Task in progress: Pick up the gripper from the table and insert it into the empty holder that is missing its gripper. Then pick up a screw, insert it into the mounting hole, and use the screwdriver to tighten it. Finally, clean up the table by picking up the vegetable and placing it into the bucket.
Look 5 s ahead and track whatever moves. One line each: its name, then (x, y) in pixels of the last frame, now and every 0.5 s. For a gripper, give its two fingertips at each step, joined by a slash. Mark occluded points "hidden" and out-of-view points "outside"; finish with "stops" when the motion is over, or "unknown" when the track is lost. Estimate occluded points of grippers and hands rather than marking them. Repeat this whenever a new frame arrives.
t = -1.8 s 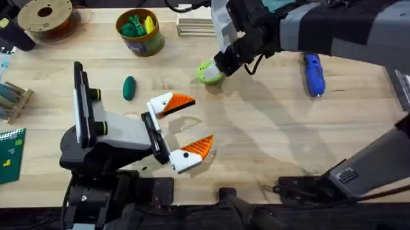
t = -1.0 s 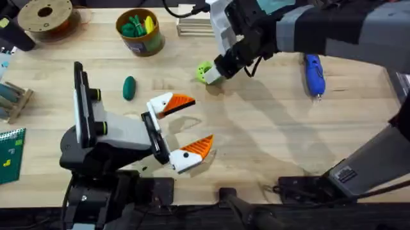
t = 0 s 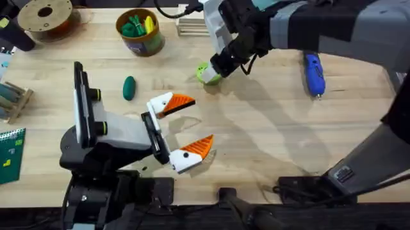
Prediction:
right gripper: (206, 77)/(209, 79) (207, 76)/(210, 78) (208, 75)/(211, 78) (209, 75)/(212, 77) (209, 75)/(212, 78) (210, 76)/(213, 79) (213, 74)/(217, 77) stops

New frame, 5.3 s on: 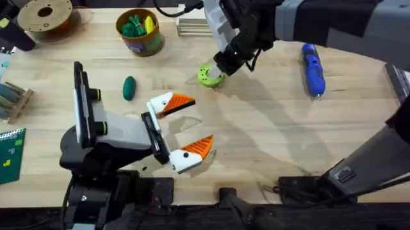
small black screw: hidden hidden hidden hidden hidden hidden hidden (221, 52) (225, 43) (218, 51) (210, 56)
right gripper: (212, 73)/(215, 76) (212, 73)/(215, 76) (212, 73)/(215, 76) (212, 75)/(216, 77) (213, 76)/(216, 78) (214, 76)/(217, 78) (216, 77)/(219, 79) (219, 61)/(222, 63) (224, 40)/(227, 42) (216, 48)/(219, 50) (208, 54)/(212, 54)

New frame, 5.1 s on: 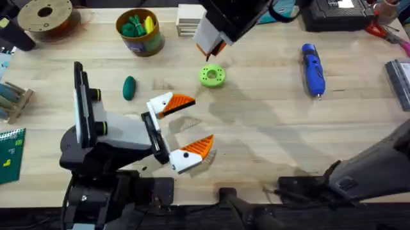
small black screw: (208, 57) (192, 70) (173, 80) (160, 83) hidden hidden hidden hidden hidden hidden hidden
right gripper: (207, 55)/(211, 55) (191, 67)/(195, 68) (173, 77)/(176, 78) (159, 82)/(163, 84) (159, 91)/(162, 92) (159, 96)/(162, 97) (159, 98)/(163, 100) stops

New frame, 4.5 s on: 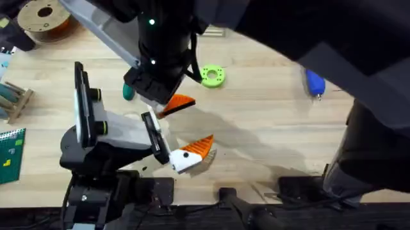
right gripper: (160, 100)/(163, 102) (160, 100)/(164, 101) (161, 100)/(165, 101) (161, 100)/(165, 101) (160, 101)/(164, 102) (159, 101)/(163, 102) (159, 102)/(163, 103) (158, 101)/(163, 102) (154, 93)/(158, 93) (154, 83)/(158, 82) (152, 83)/(157, 82)

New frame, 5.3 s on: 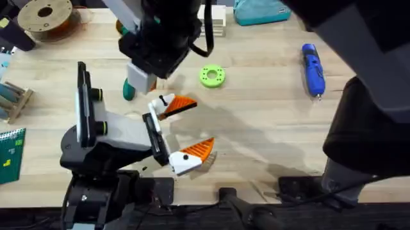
right gripper: (150, 91)/(154, 89) (152, 102)/(168, 90) (153, 104)/(167, 94) (155, 103)/(165, 96) (156, 102)/(165, 97) (160, 103)/(168, 99) (162, 105)/(168, 103) (162, 105)/(168, 103) (161, 104)/(169, 101) (157, 102)/(167, 99) (151, 100)/(162, 98)

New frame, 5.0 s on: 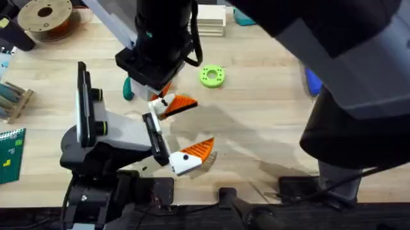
right gripper: (151, 100)/(161, 98) (151, 103)/(161, 100) (154, 103)/(164, 100) (166, 74)/(191, 58) (201, 47)/(233, 30) (272, 52)/(312, 44) (307, 59)/(350, 58) (311, 55)/(350, 56) (307, 57)/(343, 58) (297, 64)/(329, 65) (290, 70)/(324, 70)

